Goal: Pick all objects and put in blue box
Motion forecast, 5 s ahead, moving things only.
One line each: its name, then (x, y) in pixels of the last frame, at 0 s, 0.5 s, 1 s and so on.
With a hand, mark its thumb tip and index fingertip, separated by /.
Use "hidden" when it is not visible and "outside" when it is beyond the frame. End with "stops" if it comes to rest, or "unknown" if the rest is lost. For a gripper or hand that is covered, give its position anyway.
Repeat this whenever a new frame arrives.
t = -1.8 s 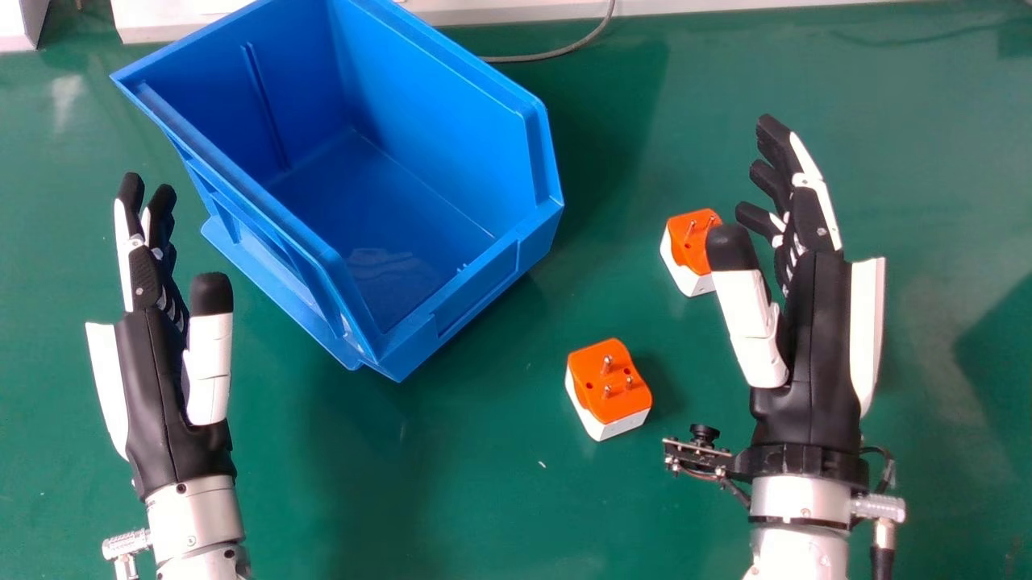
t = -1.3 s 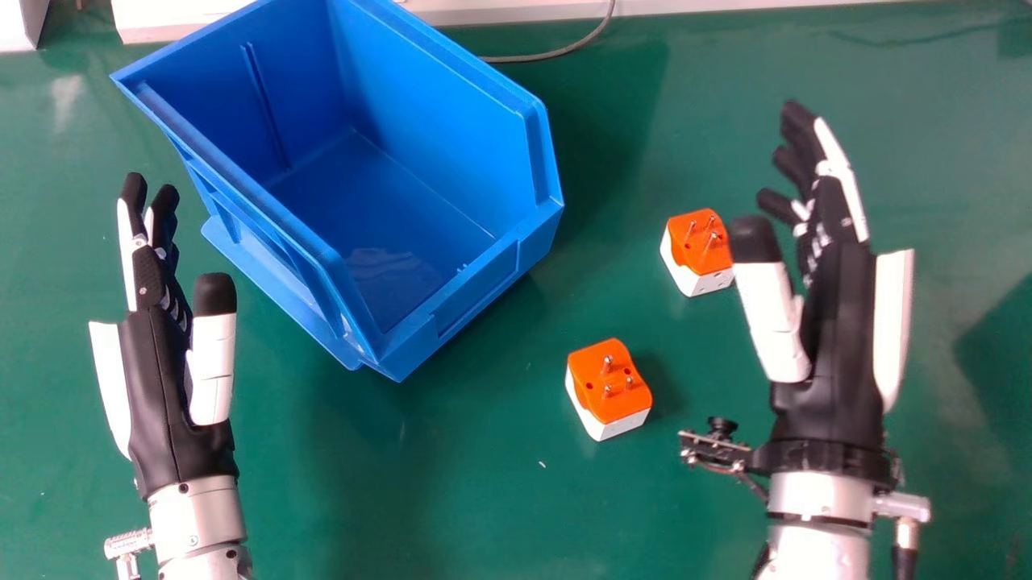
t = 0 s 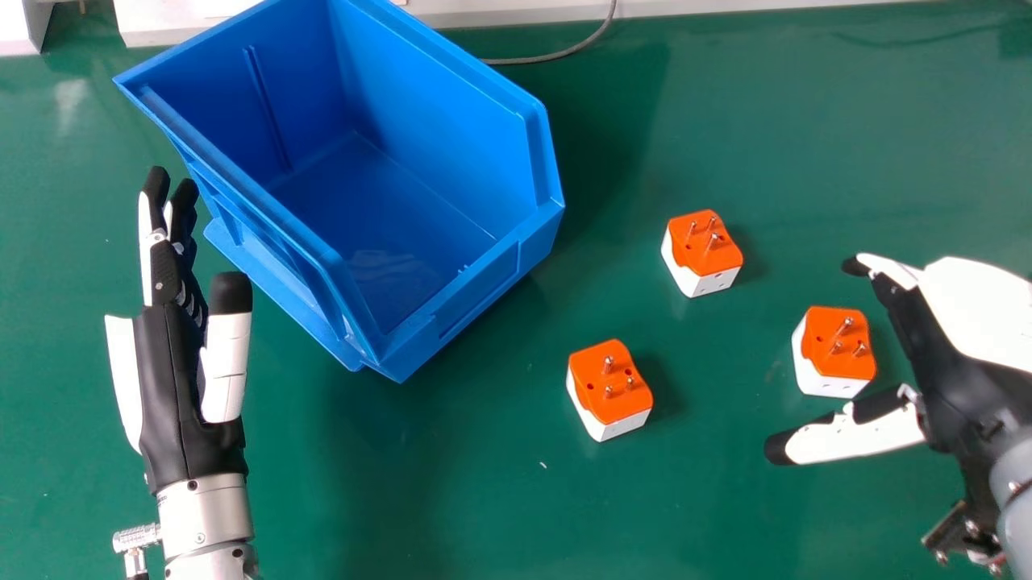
orange and white plug adapter: (834, 351) (834, 351) (834, 351) (834, 351) (834, 351) (834, 358) (834, 361) (833, 357) (832, 350) (827, 315) (795, 230)
right robot hand: (774, 449)/(850, 266) (806, 449)/(835, 264) (837, 448)/(820, 263) (842, 449)/(804, 276) (840, 451)/(787, 293) (842, 440)/(788, 299) (842, 424)/(802, 306) (838, 414)/(810, 309) (831, 407)/(811, 303) (819, 375)/(807, 267) (779, 300)/(776, 174)

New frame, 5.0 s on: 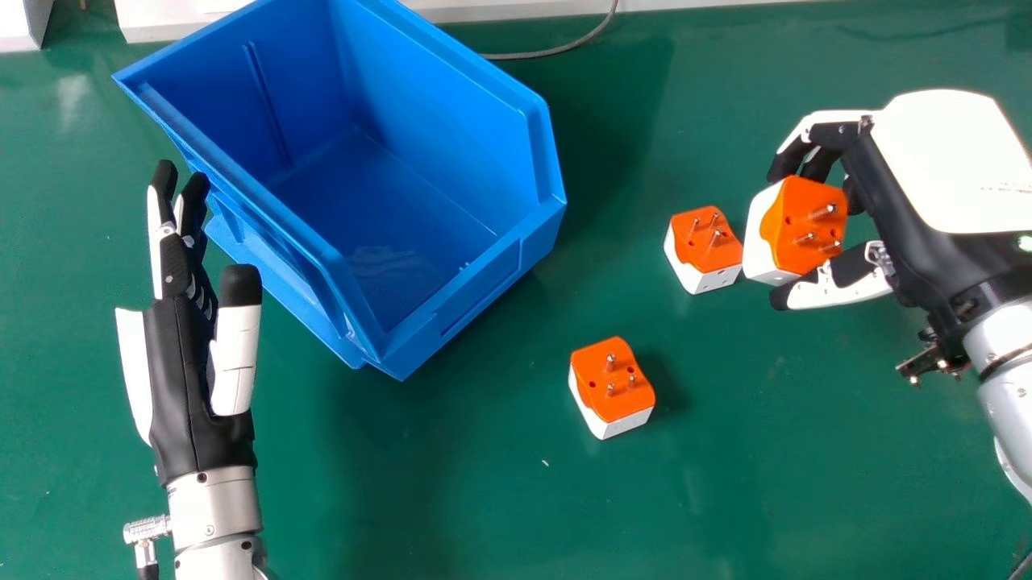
orange and white plug adapter: (795, 230) (750, 202) (692, 181) (610, 167) (527, 153) (466, 142) (421, 134) (397, 203) (398, 244) (403, 245) (405, 252)
left robot hand: (240, 272)/(166, 166) (239, 268)/(165, 161) (237, 264)/(164, 155) (235, 262)/(162, 153) (235, 261)/(162, 152) (236, 262)/(161, 152) (237, 263)/(161, 153) (246, 261)/(163, 147) stops
right robot hand: (779, 300)/(776, 174) (736, 272)/(728, 146) (680, 252)/(668, 125) (604, 237)/(583, 112) (527, 221)/(494, 96) (473, 208)/(429, 87) (432, 197)/(382, 82) (416, 257)/(351, 163) (421, 293)/(349, 209) (428, 293)/(354, 211) (437, 292)/(350, 197)

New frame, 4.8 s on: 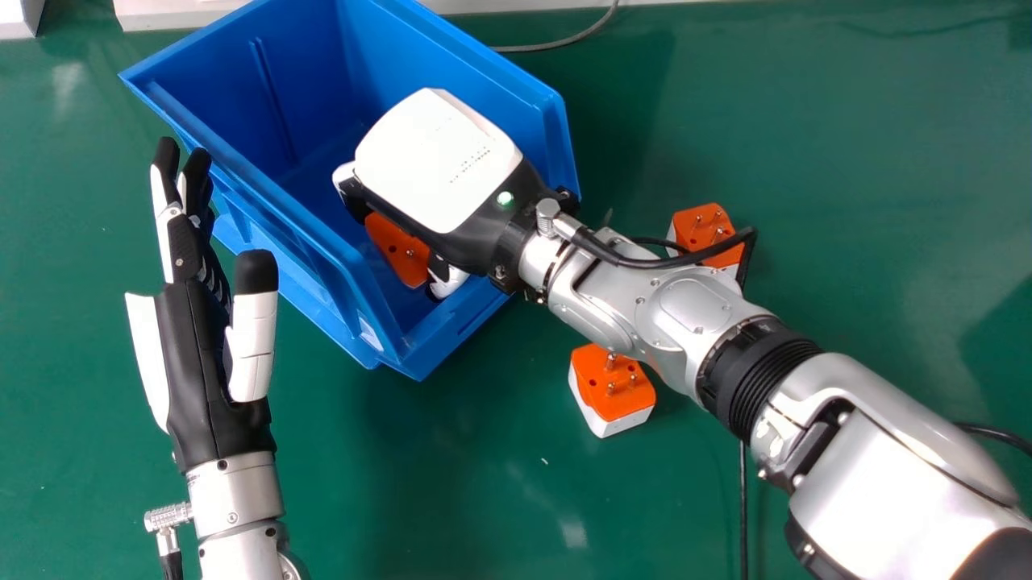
left robot hand: (255, 258)/(168, 143) (256, 259)/(169, 145) (256, 259)/(169, 145) (258, 263)/(174, 148) (258, 272)/(179, 156) (259, 277)/(182, 165) (259, 276)/(185, 164) (258, 273)/(185, 162) (255, 270)/(181, 156) stops
right robot hand: (432, 292)/(356, 213) (445, 292)/(340, 174) (426, 296)/(298, 139) (405, 266)/(290, 31) (477, 254)/(474, 9) (595, 253)/(676, 3) (641, 259)/(740, 41) (656, 280)/(736, 102) (652, 294)/(717, 134) (644, 304)/(682, 150) (657, 330)/(671, 183)

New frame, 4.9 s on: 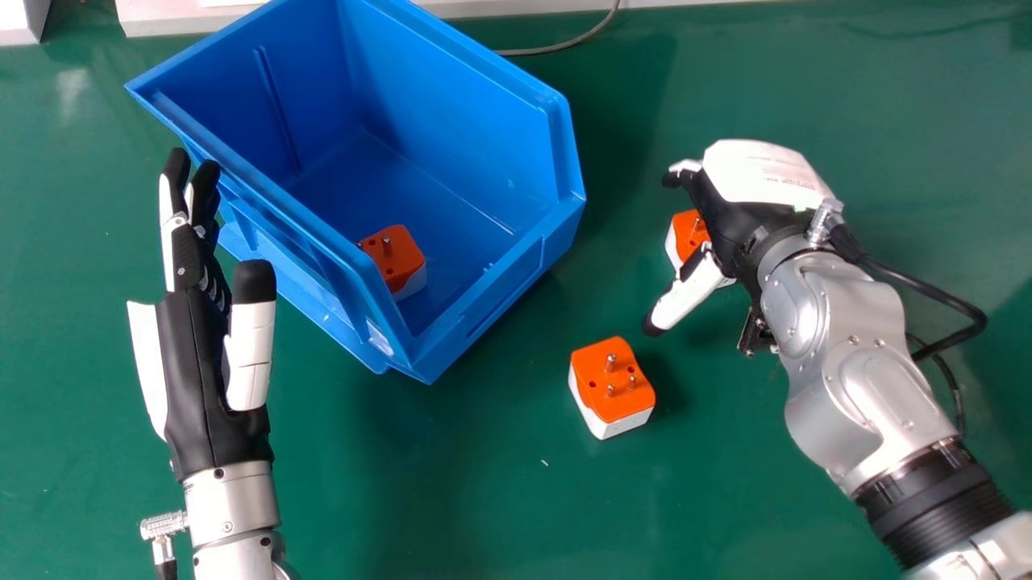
orange and white plug adapter: (701, 251) (706, 256) (706, 259) (705, 261) (703, 265) (708, 288) (714, 310) (719, 327) (721, 334) (724, 342) (728, 341)
right robot hand: (651, 327)/(669, 179) (677, 340)/(681, 201) (692, 351)/(690, 214) (685, 345)/(675, 210) (667, 327)/(649, 200) (670, 324)/(654, 223) (674, 322)/(660, 246) (677, 330)/(662, 254) (679, 354)/(659, 241) (682, 379)/(656, 227) (691, 412)/(660, 245)

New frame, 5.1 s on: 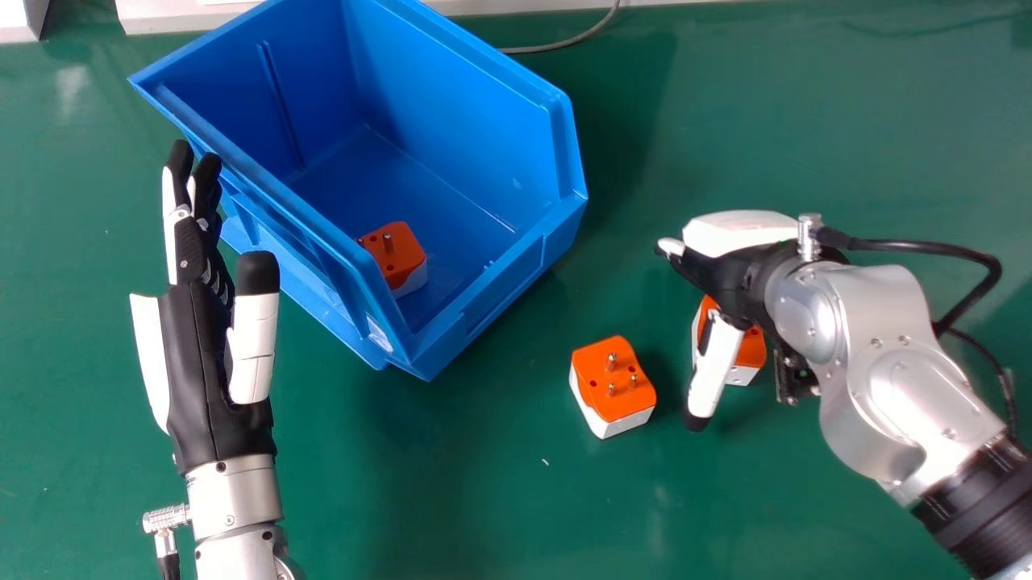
orange and white plug adapter: (729, 340) (730, 338) (730, 338) (729, 344) (721, 365) (717, 358) (717, 341) (714, 285) (680, 229) (607, 206) (534, 191)
right robot hand: (695, 420)/(663, 248) (714, 430)/(687, 253) (722, 422)/(685, 246) (726, 421)/(679, 273) (702, 411)/(667, 298) (696, 404)/(669, 305) (694, 387)/(671, 291) (688, 335)/(674, 232) (650, 290)/(643, 171) (577, 275)/(566, 143) (506, 266)/(488, 127)

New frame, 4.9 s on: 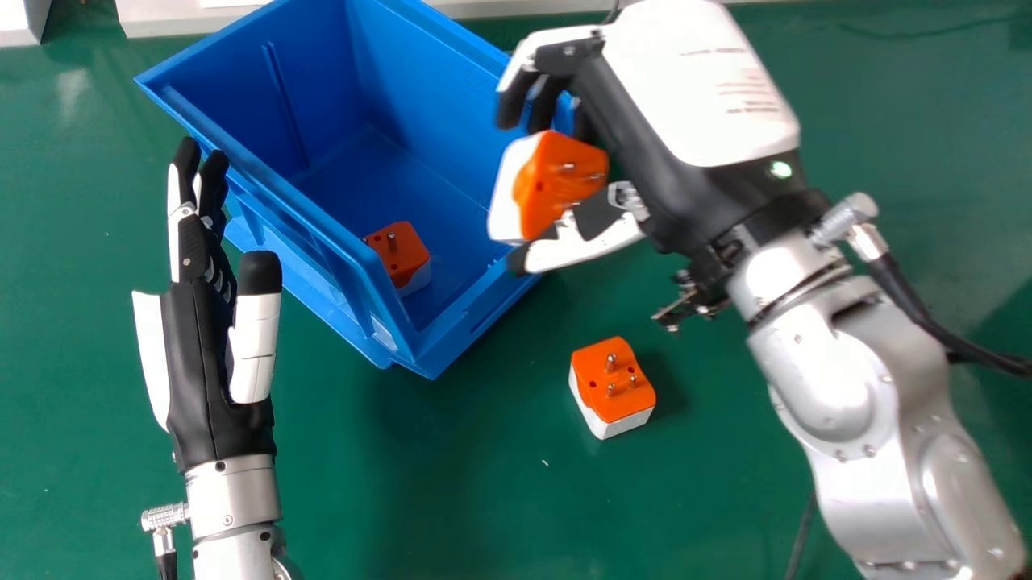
orange and white plug adapter: (392, 261) (392, 261) (392, 261) (392, 261) (392, 261) (394, 261) (402, 261) (411, 261) (423, 265) stops
orange and white plug adapter: (548, 187) (477, 207) (447, 218) (440, 223) (453, 222) (464, 223) (472, 232) (480, 242) (503, 236) (492, 231) (489, 225)
blue plastic box: (364, 185) (364, 185) (364, 185) (364, 185) (364, 185) (366, 185) (376, 184) (385, 184) (396, 186) stops
right robot hand: (519, 263)/(505, 121) (452, 280)/(420, 150) (429, 288)/(388, 170) (427, 289)/(383, 181) (439, 282)/(396, 183) (451, 278)/(408, 185) (462, 283)/(415, 192) (474, 288)/(423, 200) (494, 286)/(445, 205) (496, 290)/(406, 142) (474, 270)/(378, 64)

